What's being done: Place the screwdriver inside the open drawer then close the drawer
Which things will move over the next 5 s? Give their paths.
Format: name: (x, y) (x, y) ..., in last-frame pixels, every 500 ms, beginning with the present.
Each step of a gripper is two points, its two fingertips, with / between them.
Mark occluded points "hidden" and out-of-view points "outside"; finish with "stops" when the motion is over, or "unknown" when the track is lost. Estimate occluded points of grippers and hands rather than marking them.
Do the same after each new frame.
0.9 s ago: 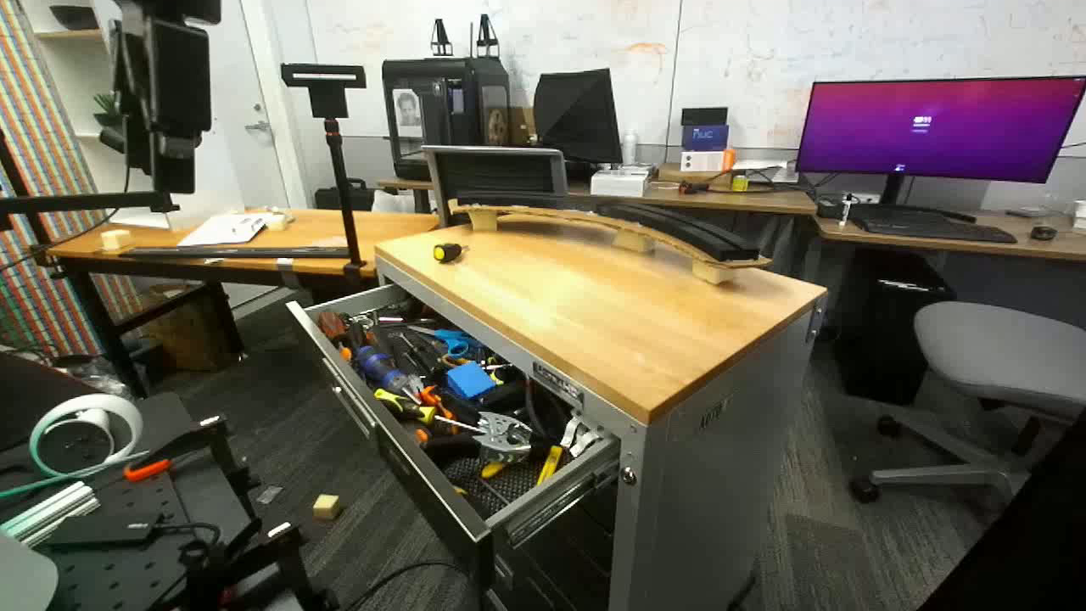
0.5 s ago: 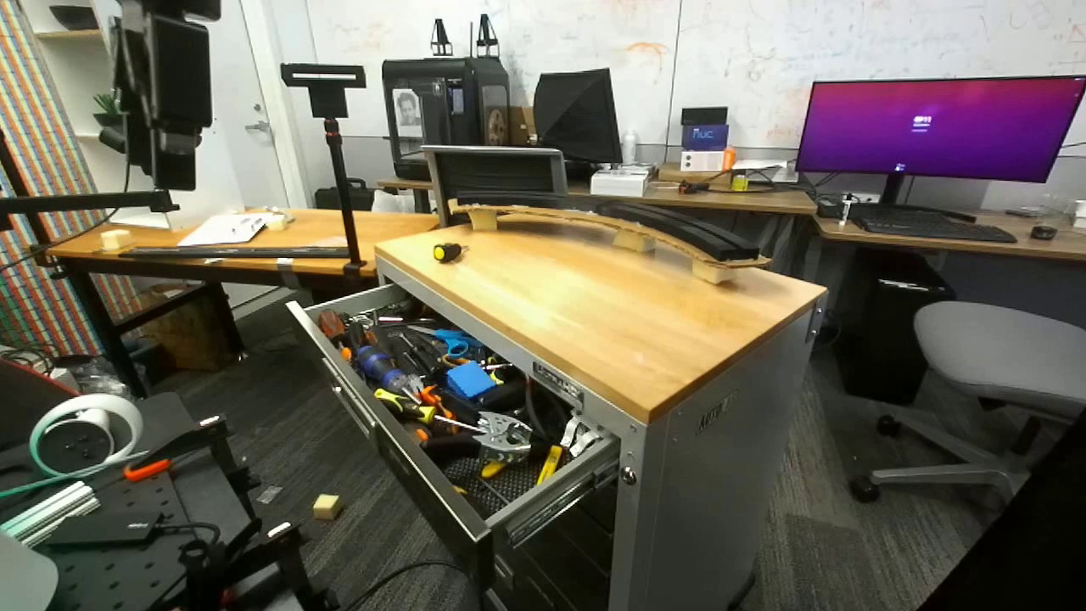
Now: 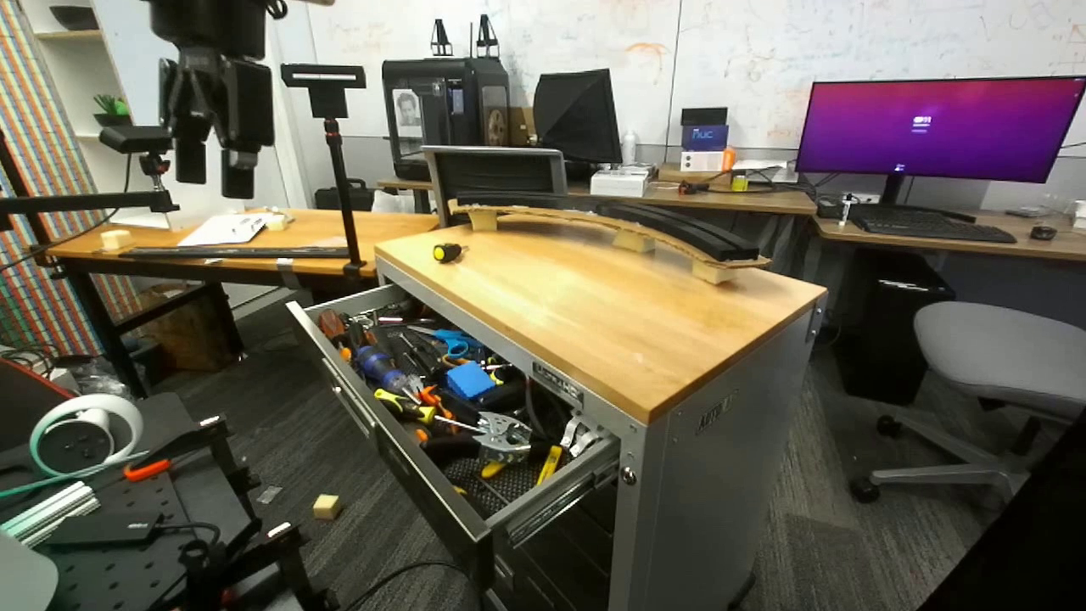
black and yellow stubby screwdriver: (448, 253) (448, 253) (448, 253) (448, 253) (448, 253) (448, 253) (439, 252) (409, 249) (400, 268) (412, 316) (412, 316)
gripper: (240, 198)/(195, 186) (336, 218)/(285, 218) (404, 226)/(359, 226) (413, 238)/(371, 238) (451, 240)/(412, 240) (459, 257)/(433, 256) (449, 259)/(434, 259) (422, 258)/(404, 258) (405, 260)/(378, 258) (375, 309)/(319, 299) (310, 362)/(269, 343)

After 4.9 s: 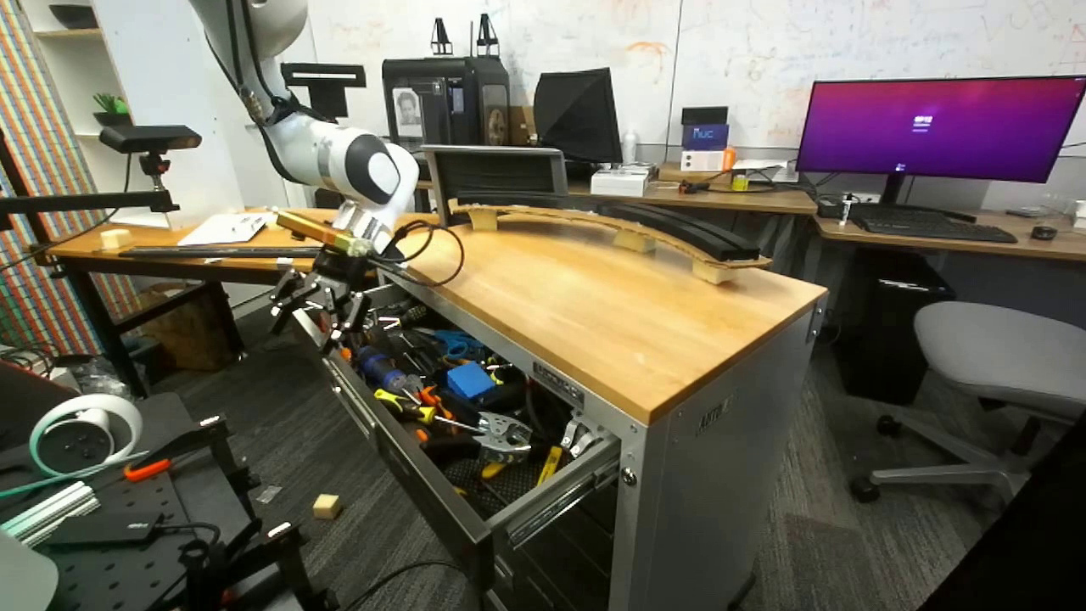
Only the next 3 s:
metal tool drawer with black front: (448, 407) (458, 404) (468, 400) (481, 393) (494, 386) (504, 381) (507, 378)
gripper: (323, 355)/(276, 337) (296, 365)/(280, 351) (324, 355)/(323, 355) (365, 345)/(364, 344) (388, 330)/(387, 329) (418, 319)/(417, 320) (421, 318)/(416, 320)

